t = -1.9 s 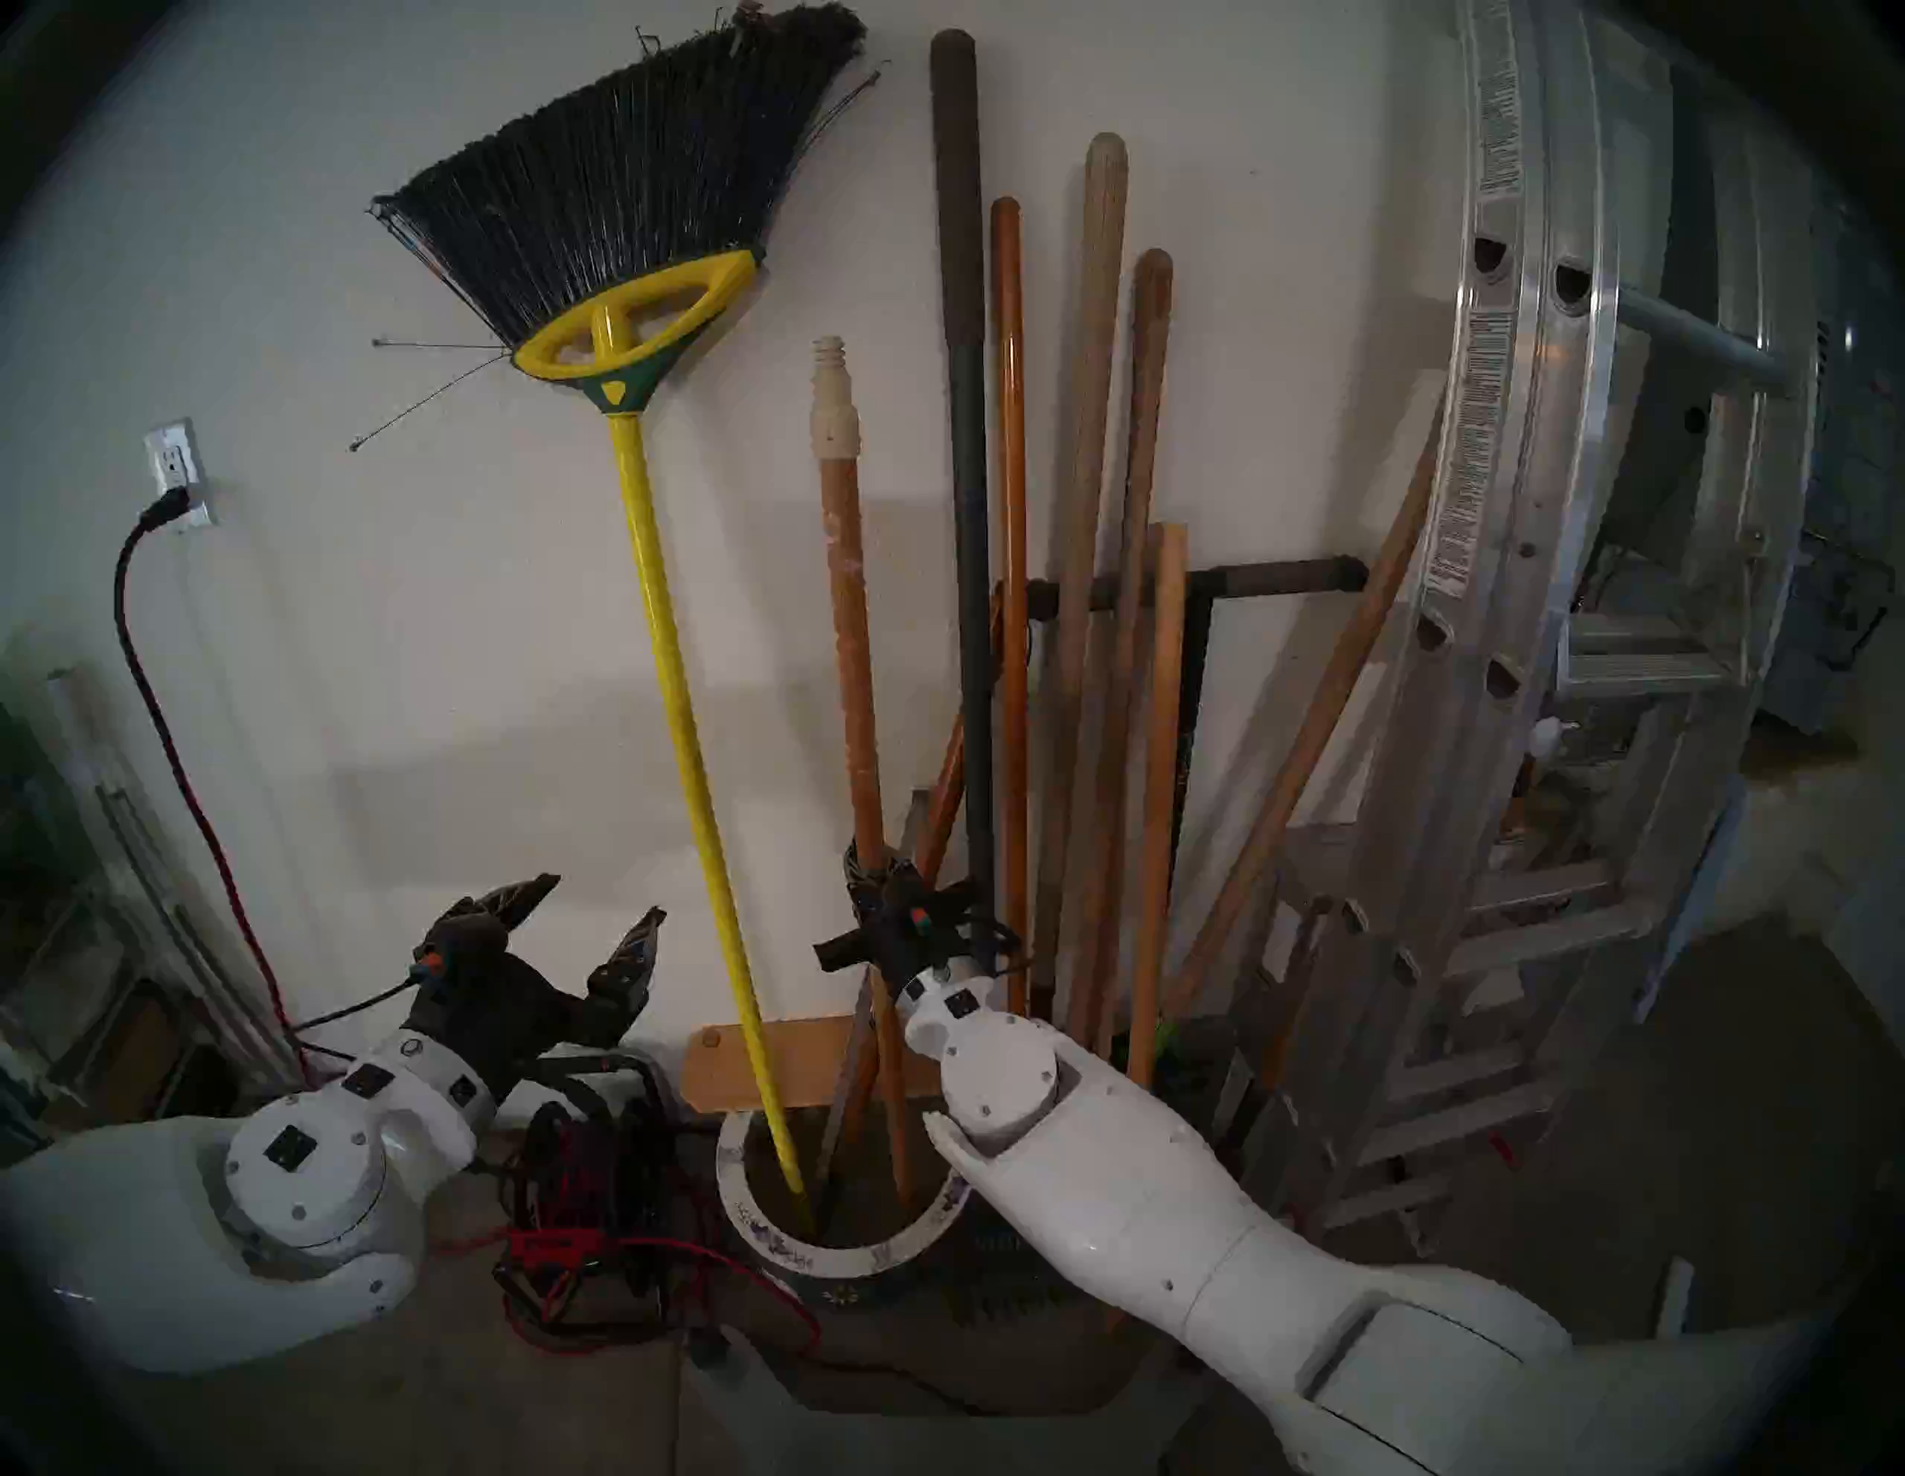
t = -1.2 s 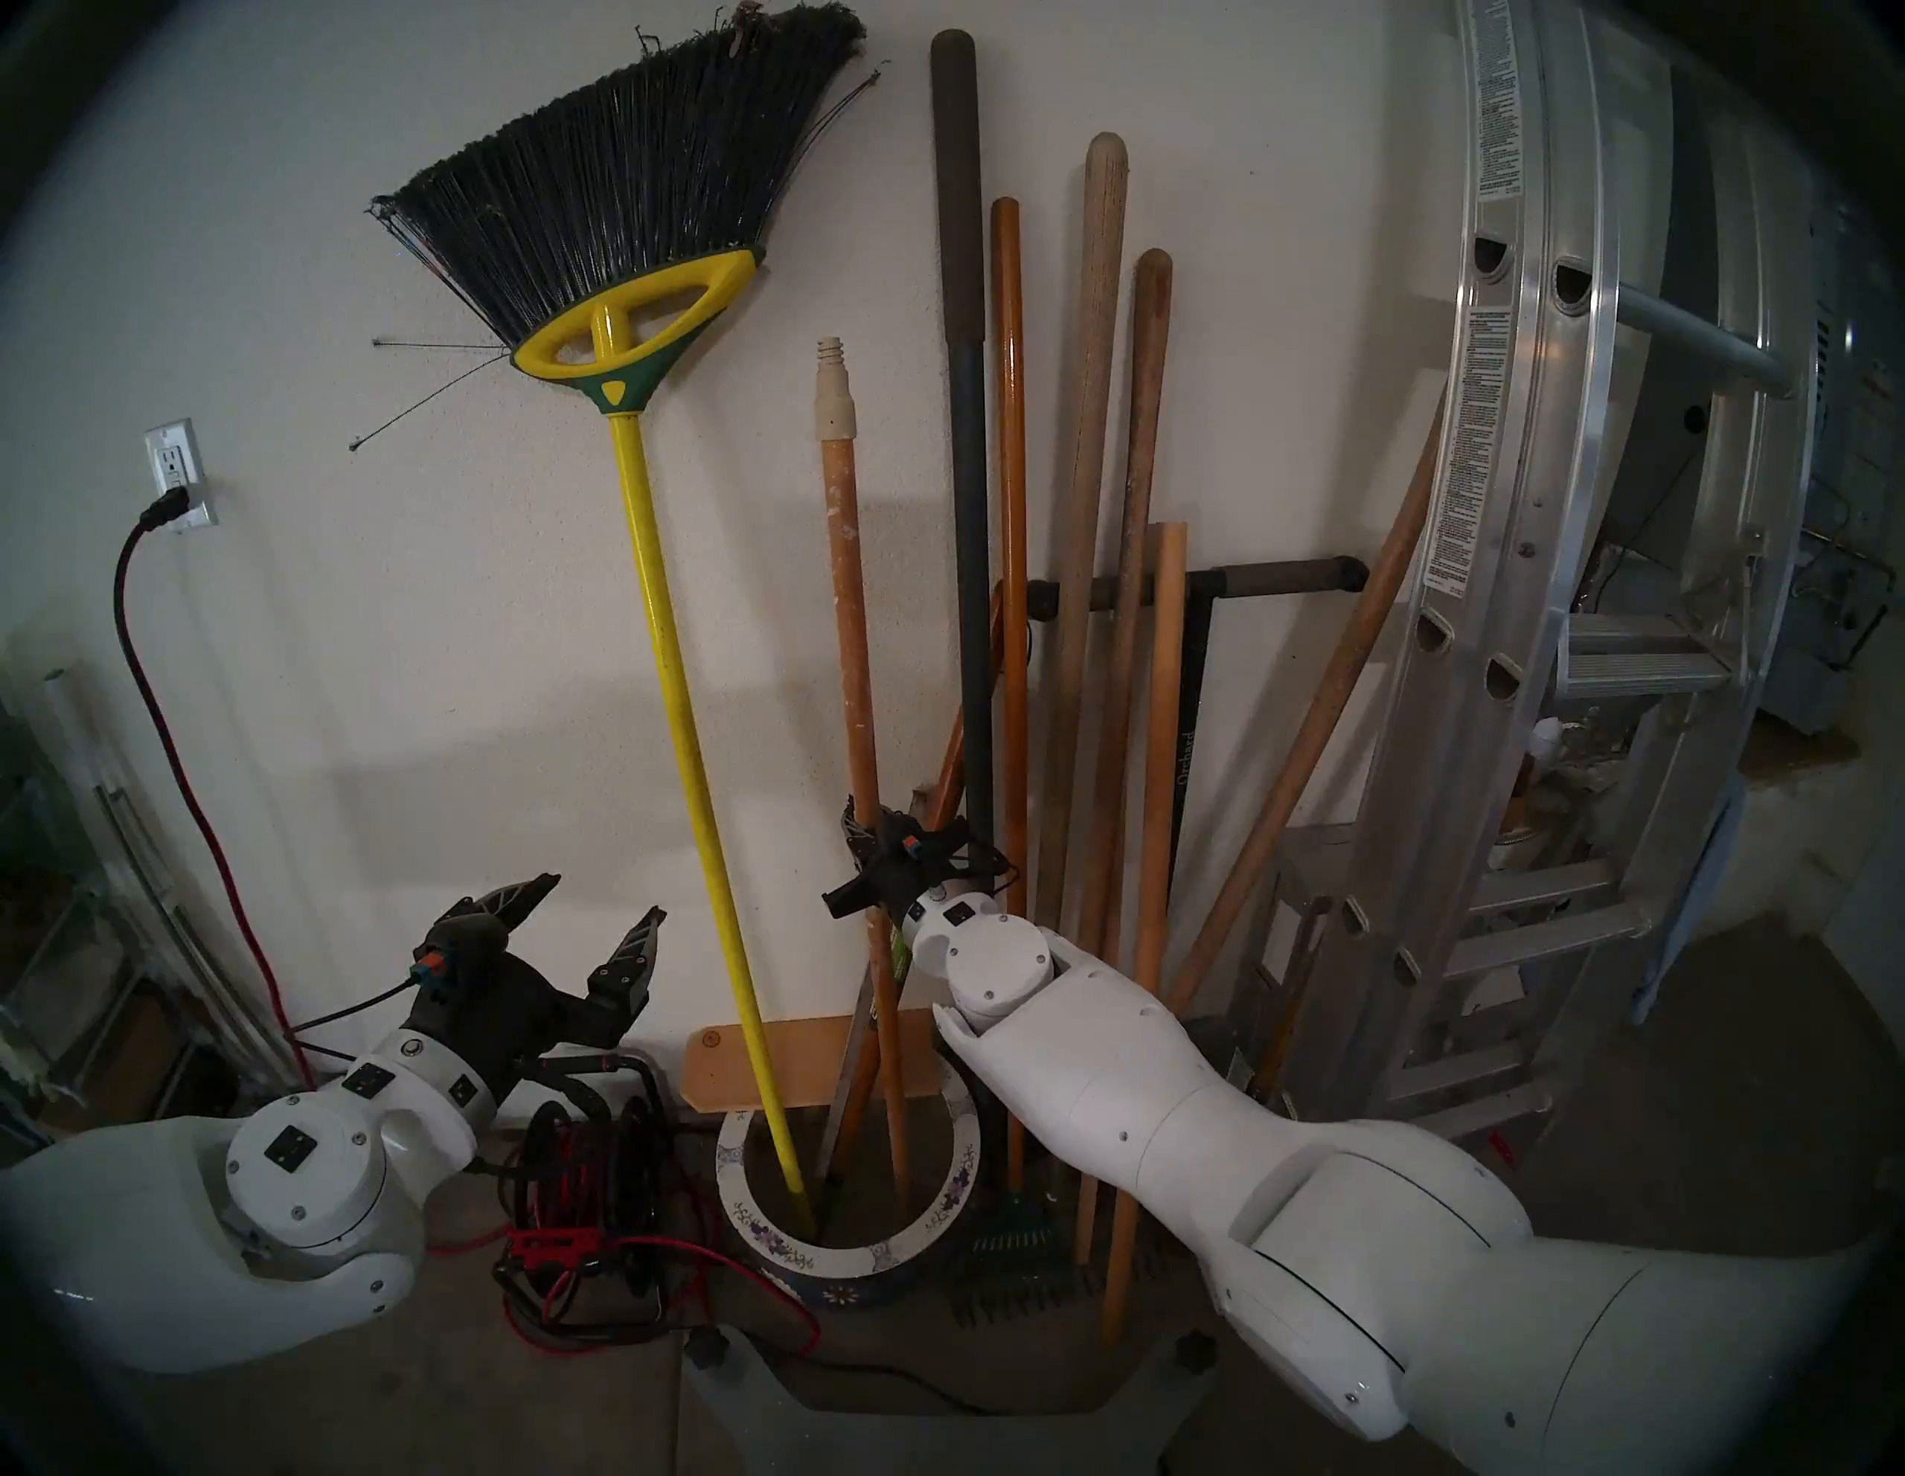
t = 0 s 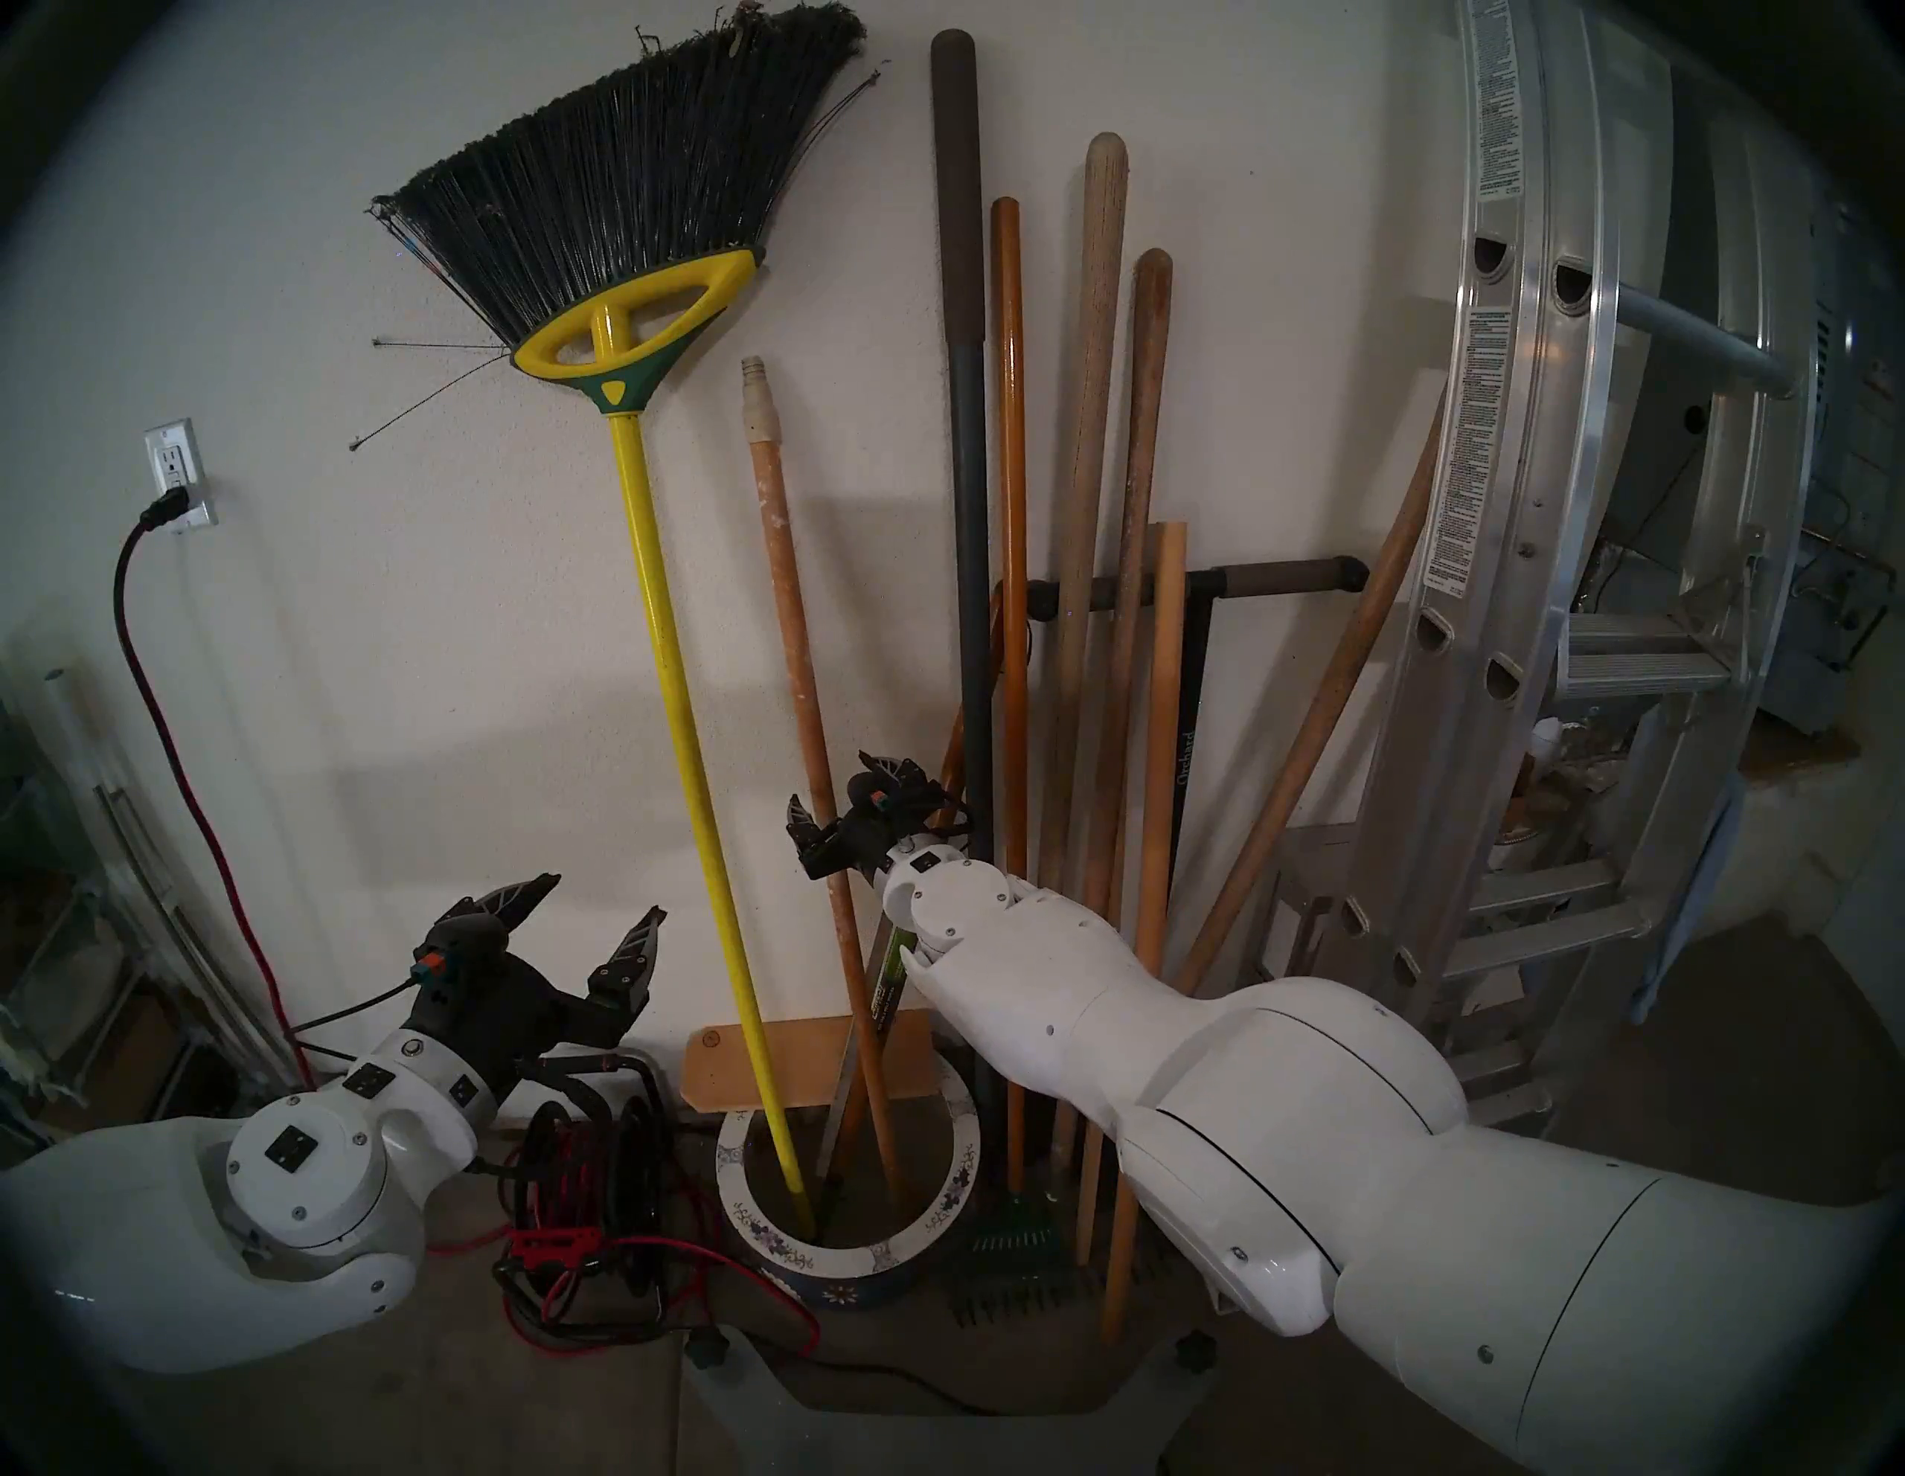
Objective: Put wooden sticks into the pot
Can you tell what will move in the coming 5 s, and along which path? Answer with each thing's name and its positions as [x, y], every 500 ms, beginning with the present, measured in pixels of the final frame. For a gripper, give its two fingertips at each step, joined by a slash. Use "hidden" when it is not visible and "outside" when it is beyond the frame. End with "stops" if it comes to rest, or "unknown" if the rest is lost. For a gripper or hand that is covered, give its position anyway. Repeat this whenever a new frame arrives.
robot's right gripper: [855, 762]/[793, 797] [857, 739]/[782, 772] [894, 747]/[813, 776] [980, 789]/[897, 813] [1076, 862]/[992, 883] [1154, 899]/[1069, 920] [1180, 915]/[1100, 947] [1194, 909]/[1123, 943] [1171, 878]/[1104, 913] [1167, 871]/[1103, 904] [1176, 886]/[1115, 917]

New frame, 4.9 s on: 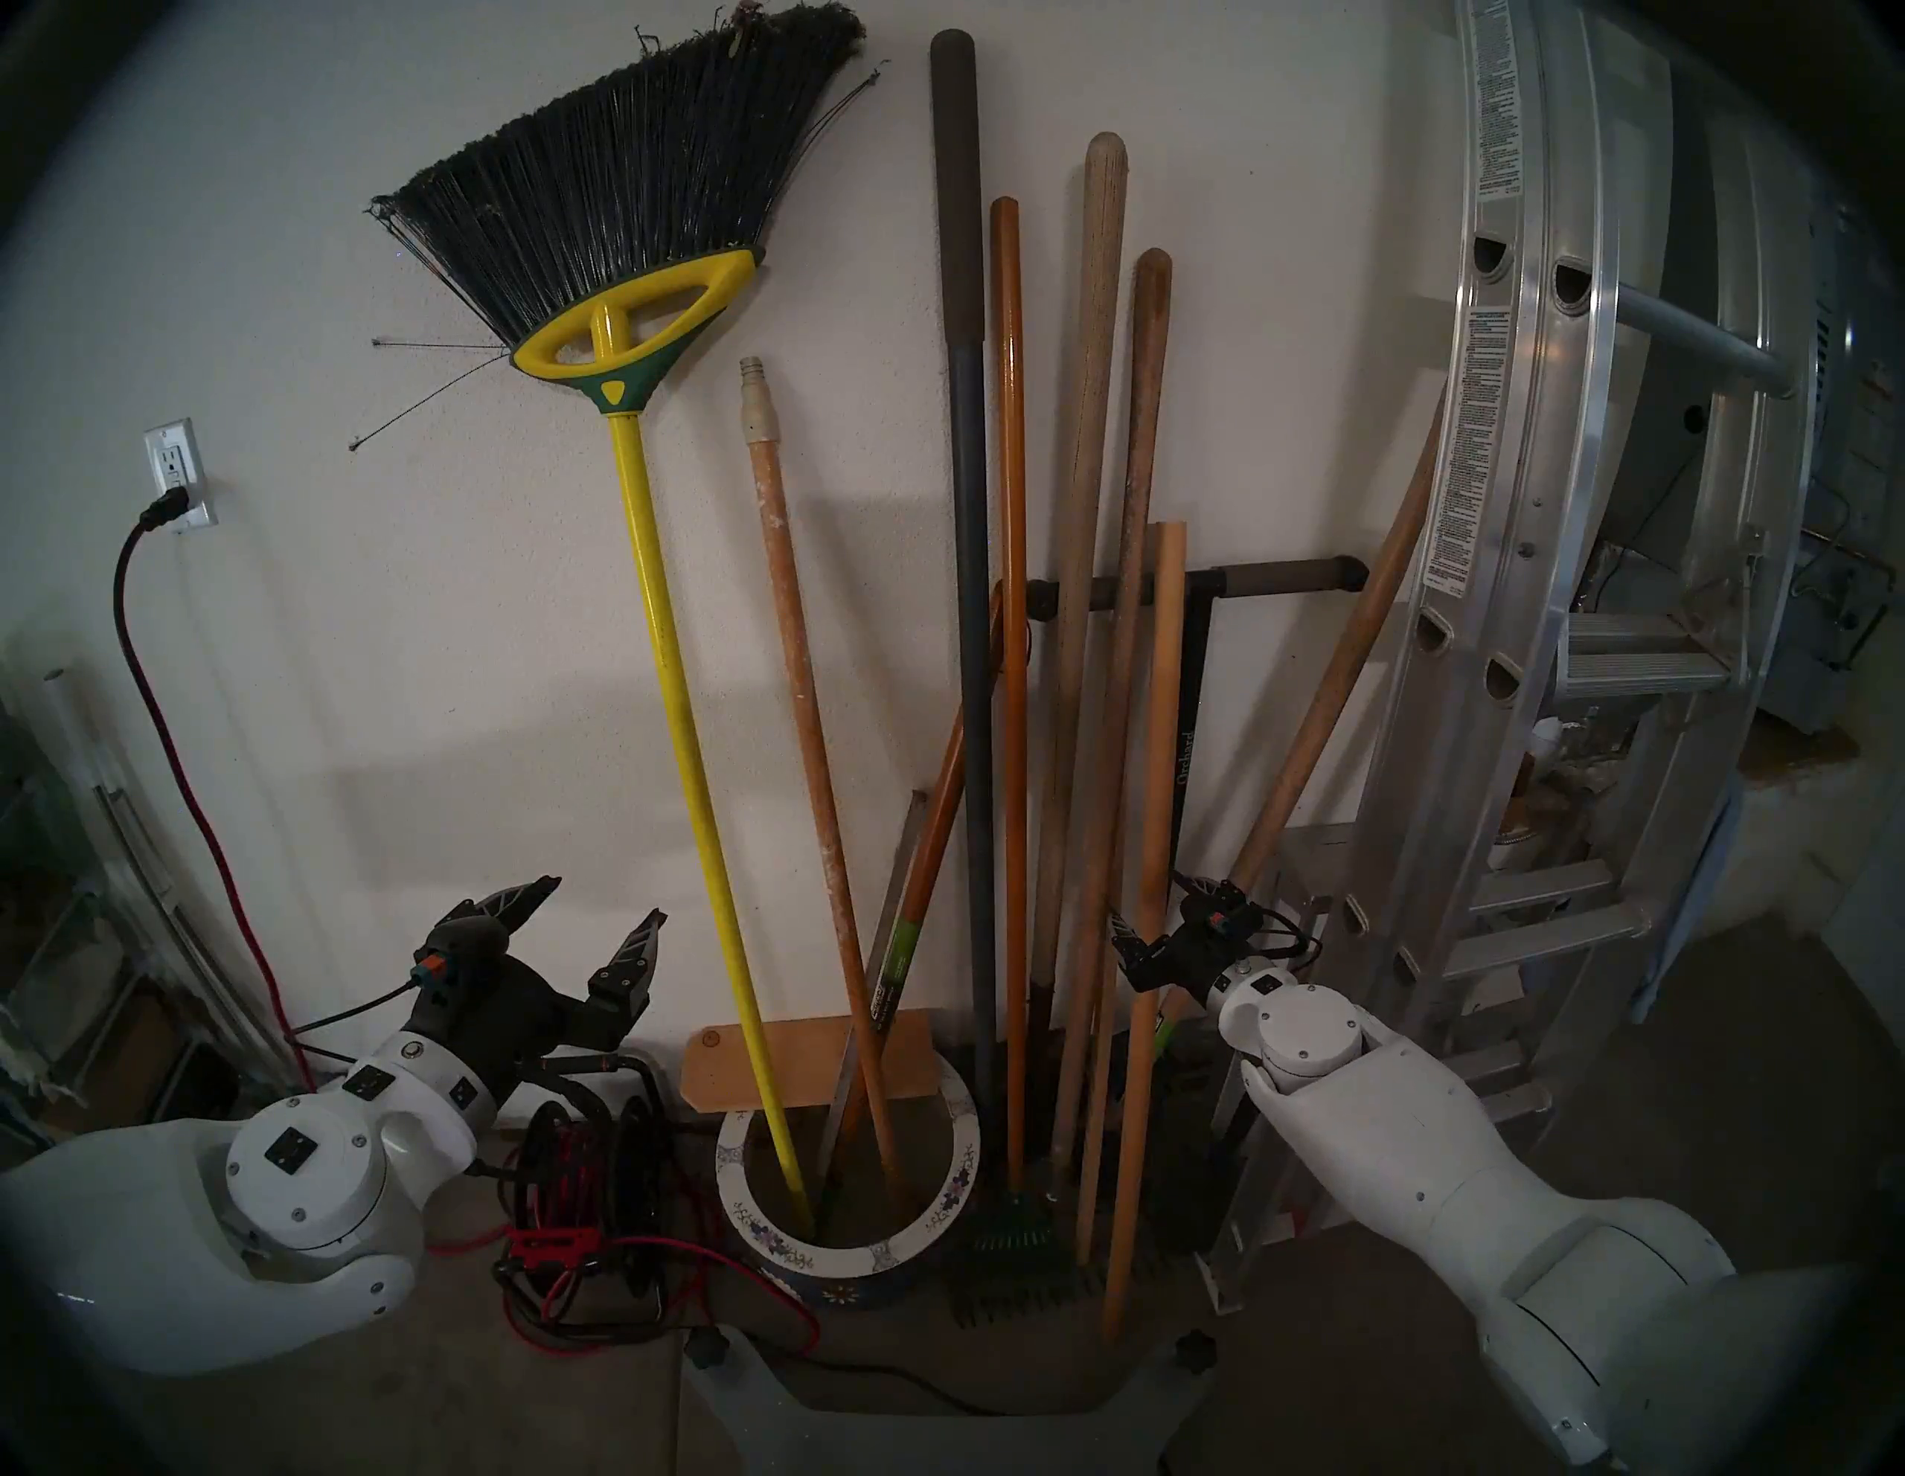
smooth flat-ended wooden stick: [1149, 925] [1149, 925] [1149, 925] [1140, 915] [1134, 903] [1129, 865] [1119, 792] [1108, 731] [1099, 671] [1101, 588] [1074, 555]
robot's right gripper: [1173, 882]/[1111, 914] [1178, 891]/[1119, 922] [1172, 890]/[1113, 918] [1140, 899]/[1126, 904] [1132, 918]/[1117, 923] [1129, 895]/[1114, 901] [1112, 836]/[1096, 843] [1106, 814]/[1088, 821] [1092, 782]/[1072, 791] [1092, 728]/[1070, 736] [1077, 661]/[1051, 670]

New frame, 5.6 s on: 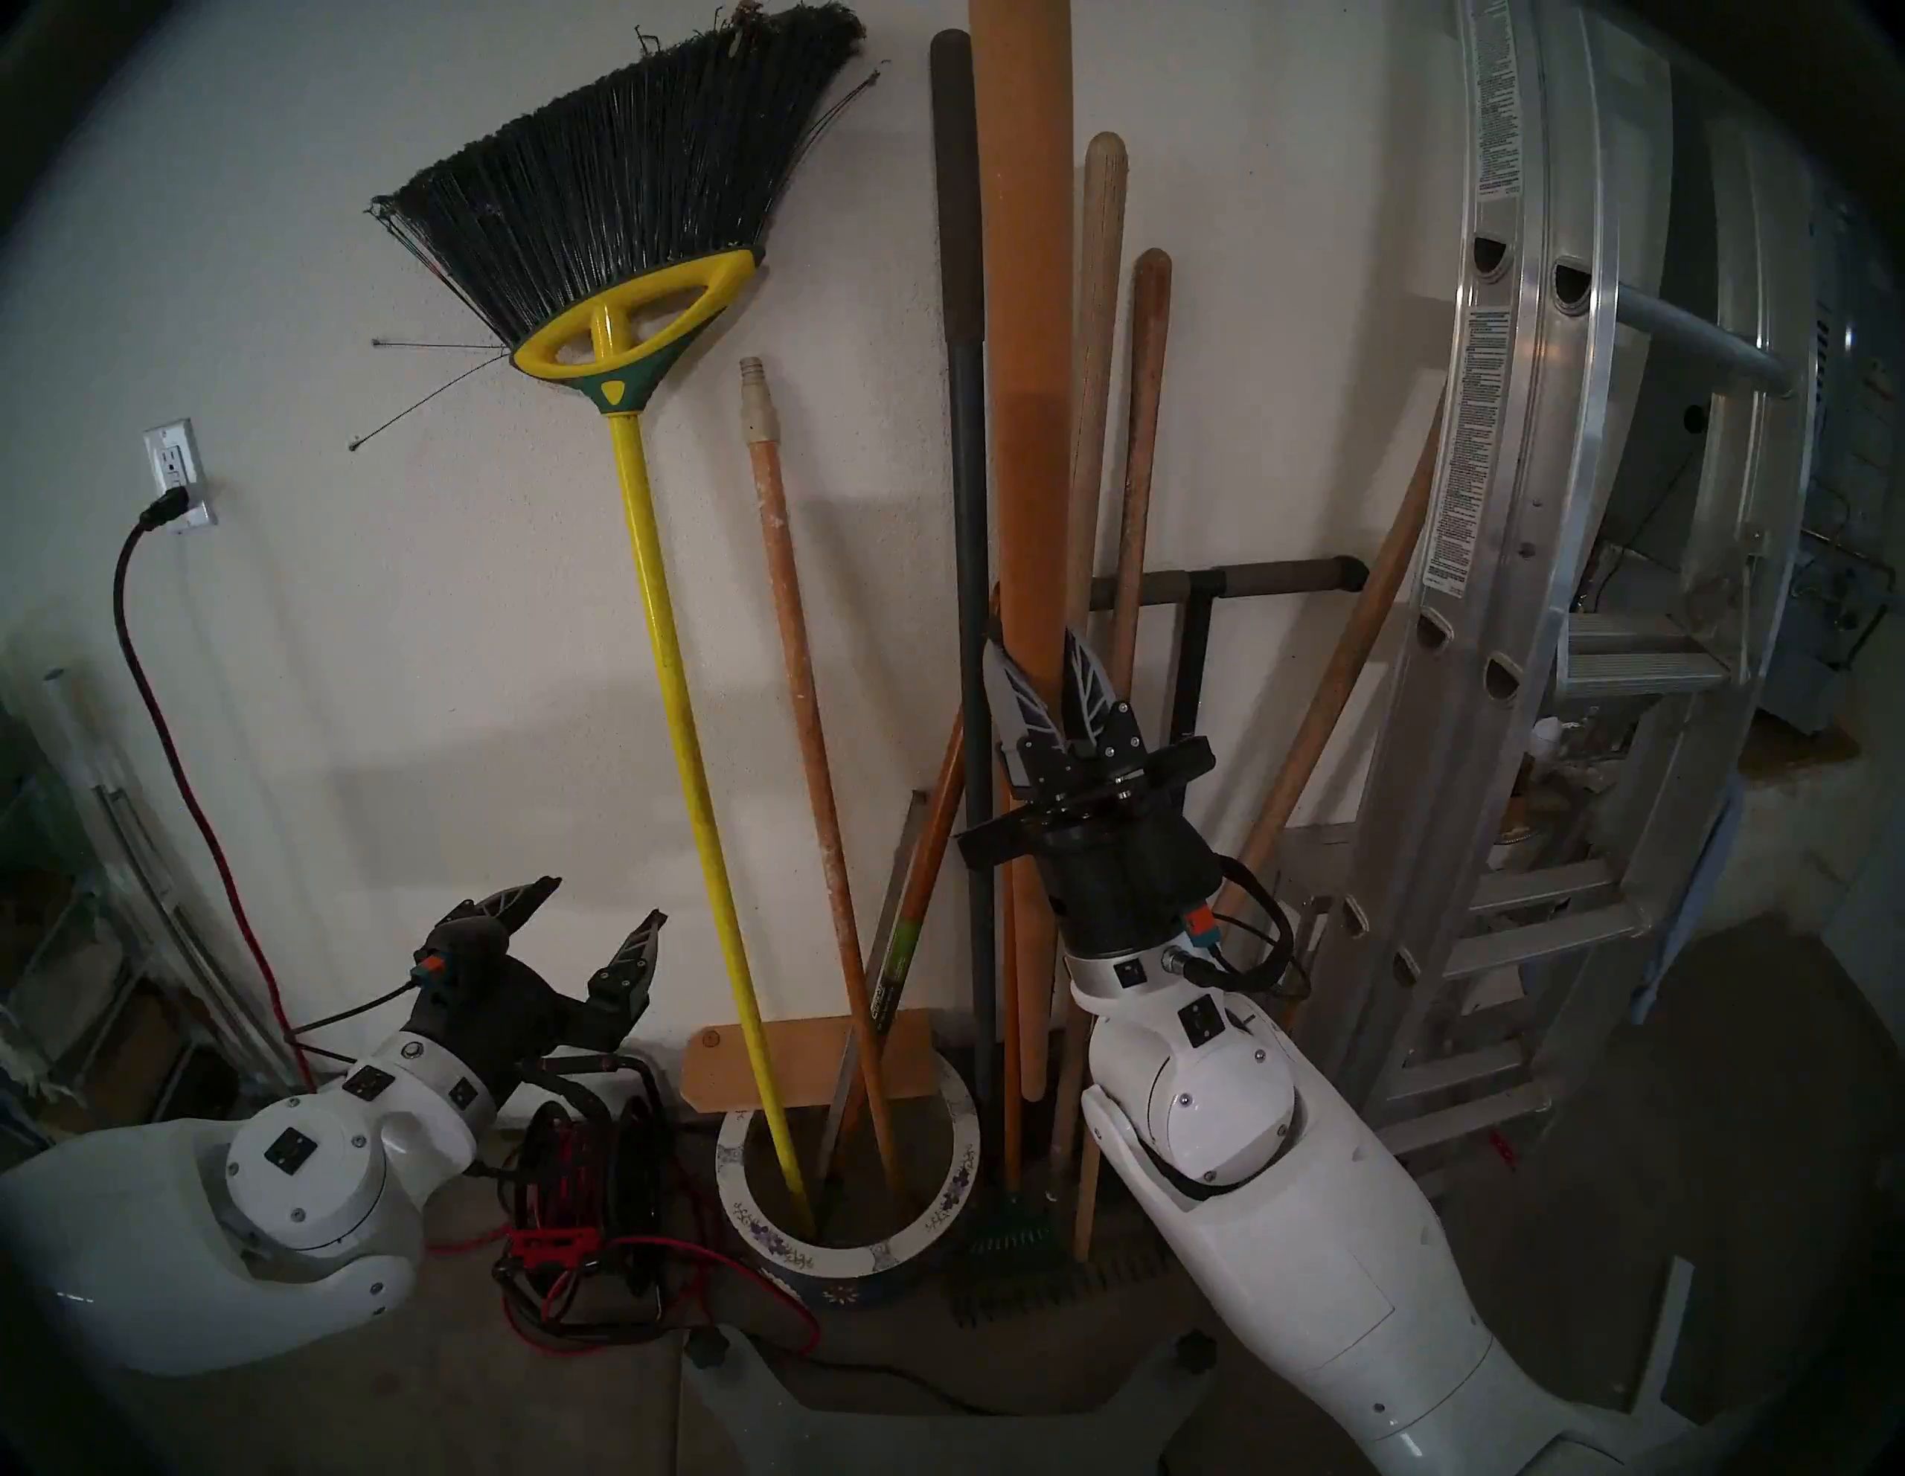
smooth flat-ended wooden stick: [1033, 530] [1009, 553] [994, 583] [1027, 613] [1042, 638] [1000, 637] [942, 612] [900, 595] [872, 573] [864, 552] [860, 558]
robot's right gripper: [1040, 612]/[1010, 623] [990, 632]/[957, 642] [989, 632]/[953, 642] [1056, 644]/[1021, 653] [1058, 663]/[1026, 671] [1013, 650]/[982, 657] [951, 648]/[923, 656] [908, 636]/[883, 645] [878, 614]/[854, 623] [862, 572]/[838, 580] [849, 613]/[824, 621]

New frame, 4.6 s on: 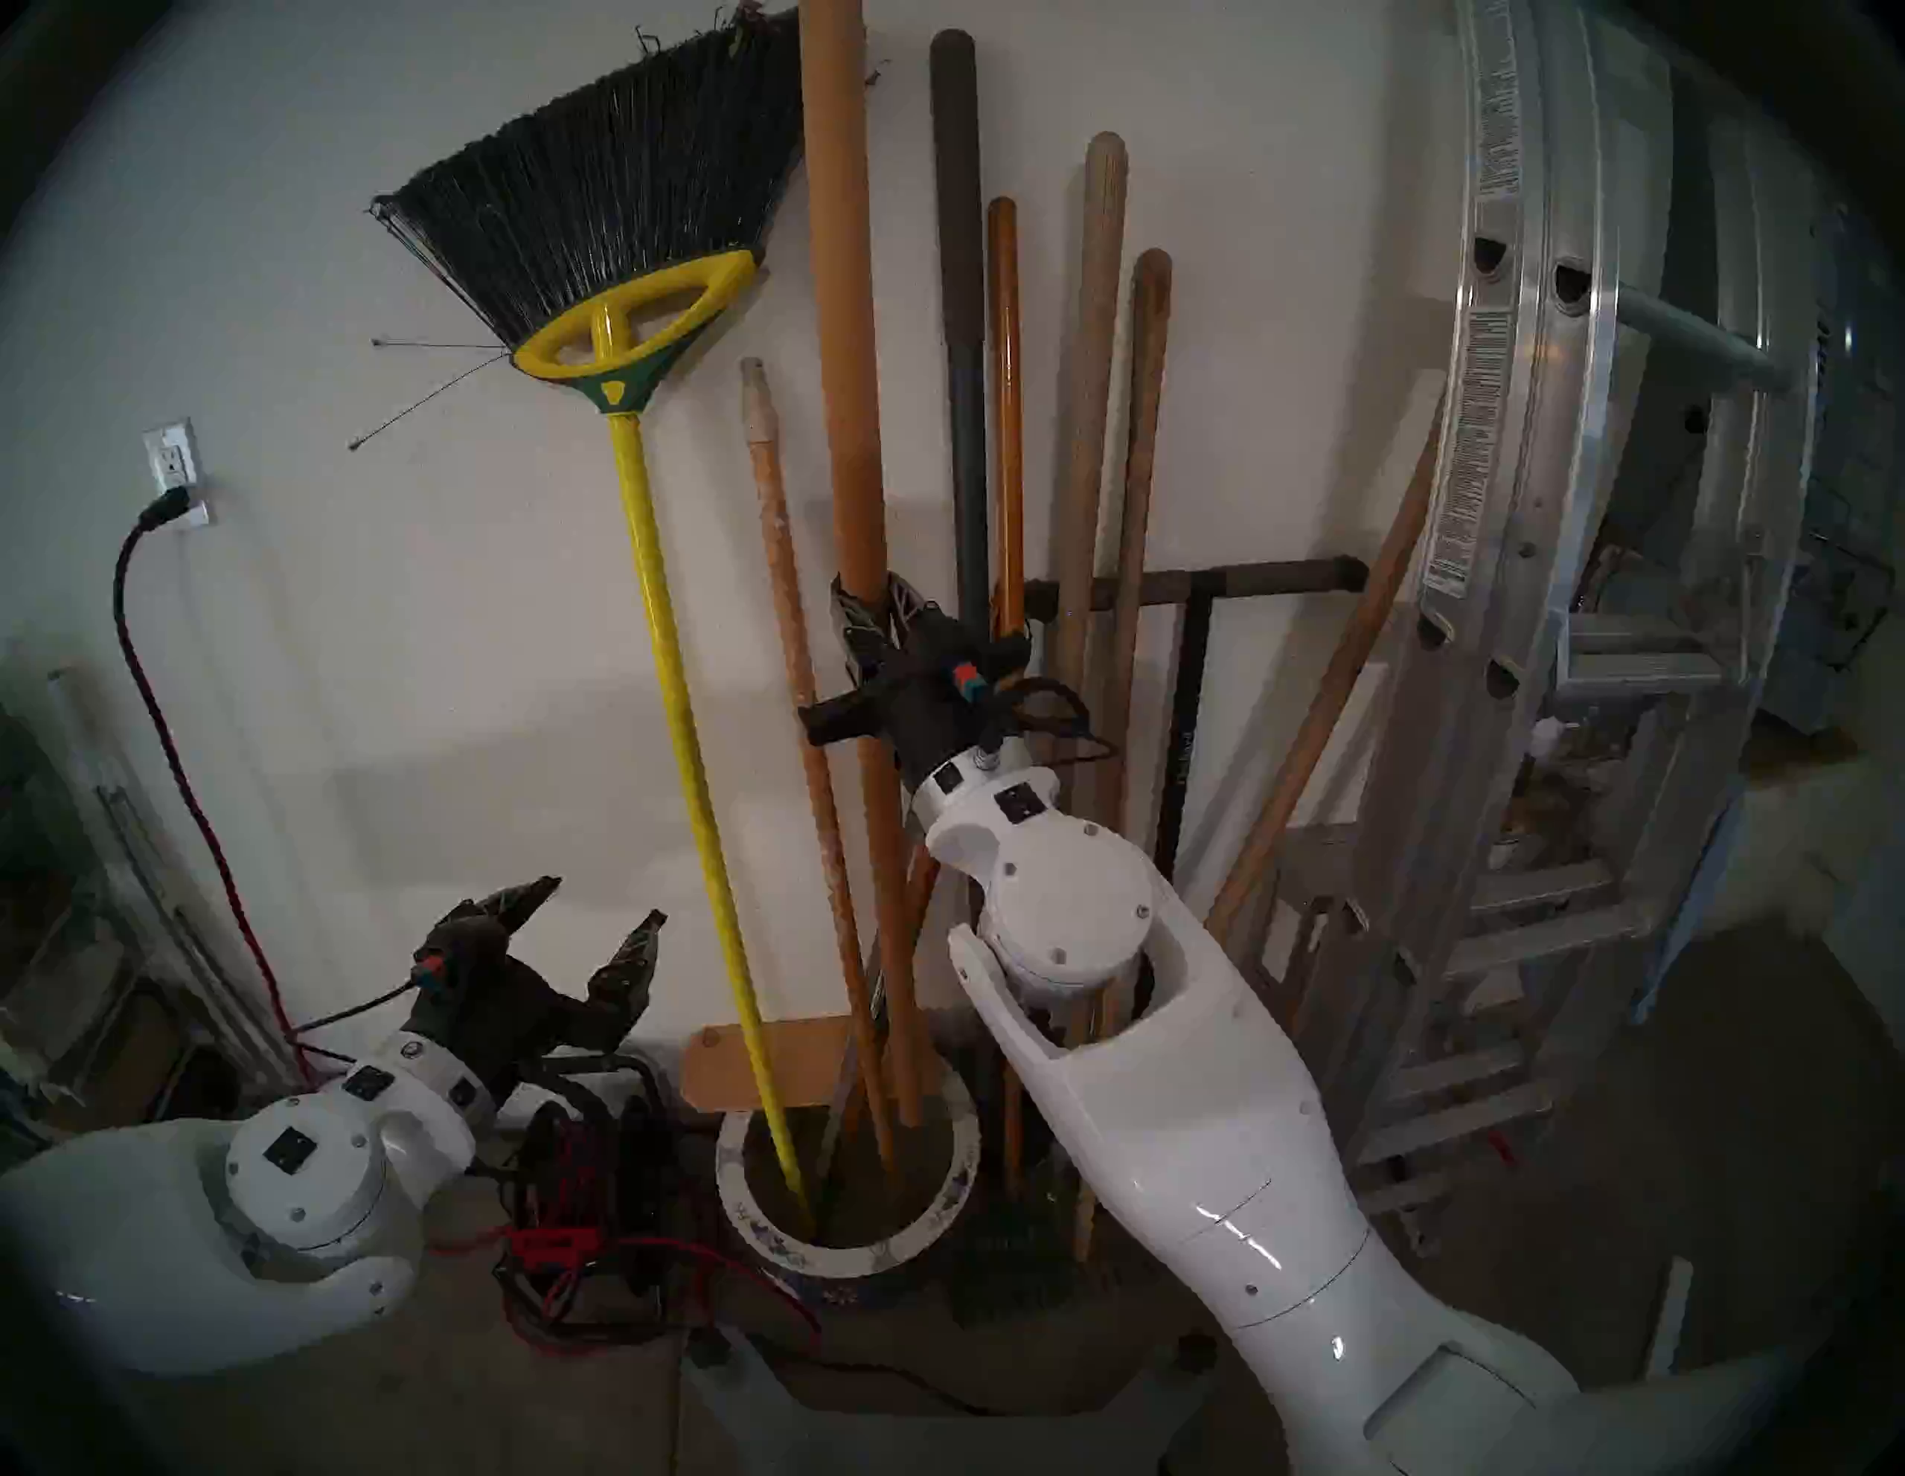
smooth flat-ended wooden stick: [863, 548] [859, 561] [855, 575] [860, 659] [857, 749] [858, 811] [859, 842] [853, 840] stops
robot's right gripper: [863, 568]/[839, 576] [846, 627]/[823, 634] [855, 674]/[833, 681] [861, 763]/[841, 771] [857, 843]/[839, 850] [856, 895]/[839, 903] [858, 923]/[843, 931] [851, 913]/[836, 921] [848, 910]/[833, 918] stops

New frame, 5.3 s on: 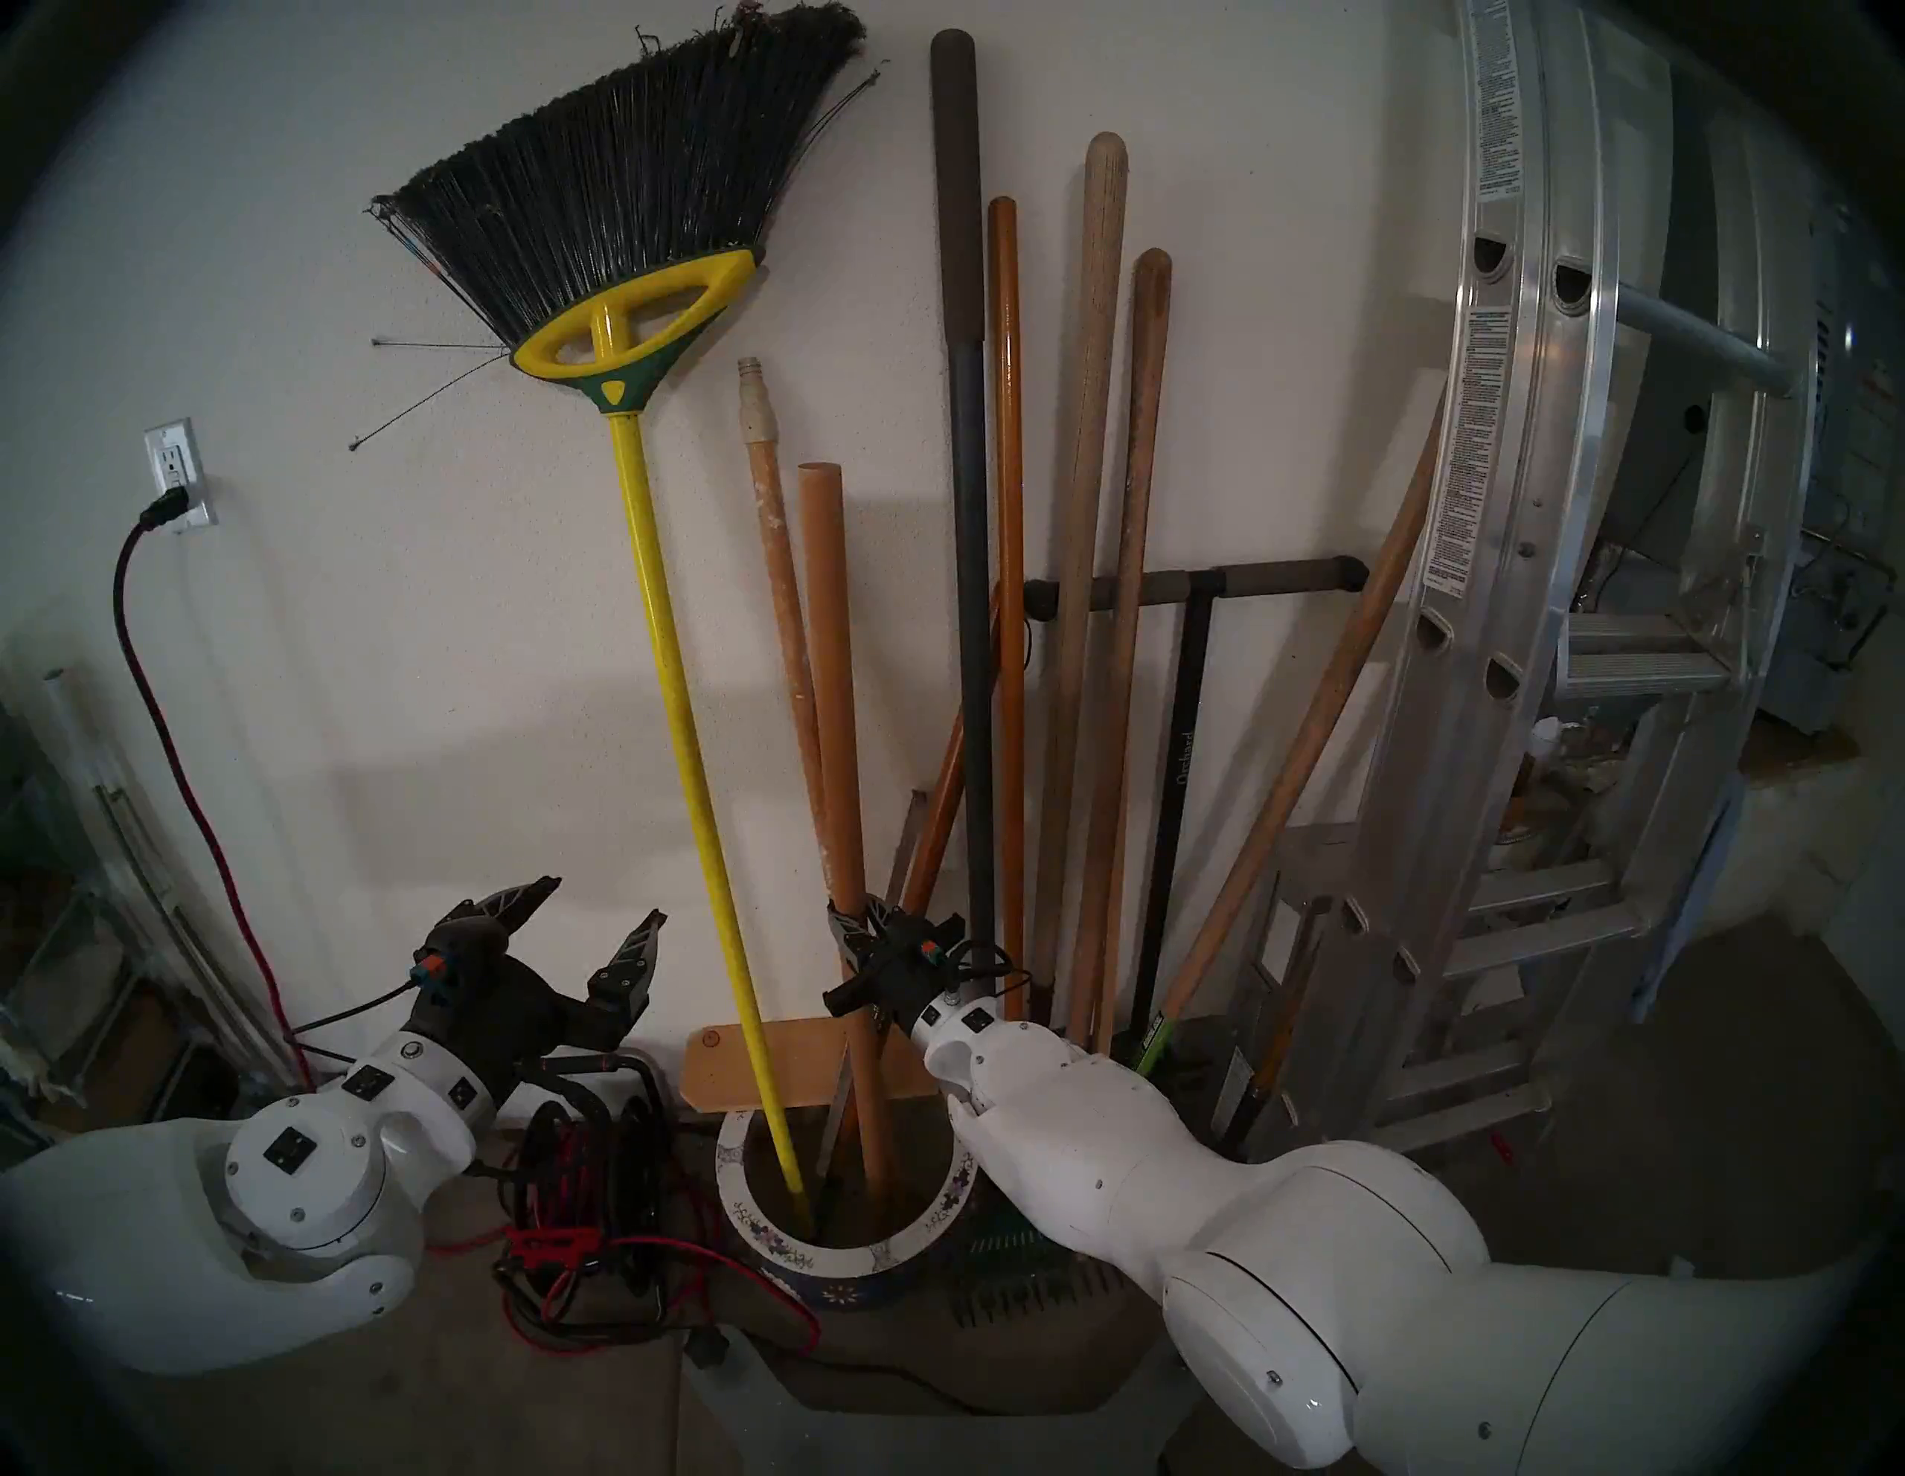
smooth flat-ended wooden stick: [842, 830] [842, 830] [842, 830] [873, 835] [924, 841] [1006, 847] [1033, 857] [1044, 868] [1051, 878] stops
robot's right gripper: [843, 897]/[828, 905] [842, 896]/[828, 904] [842, 895]/[827, 903] [875, 872]/[814, 906] [951, 868]/[888, 909] [991, 886]/[931, 929] [1002, 908]/[940, 949] [993, 933]/[928, 979] [1003, 966]/[934, 1015] [1016, 993]/[943, 1043] [1054, 1009]/[976, 1056]

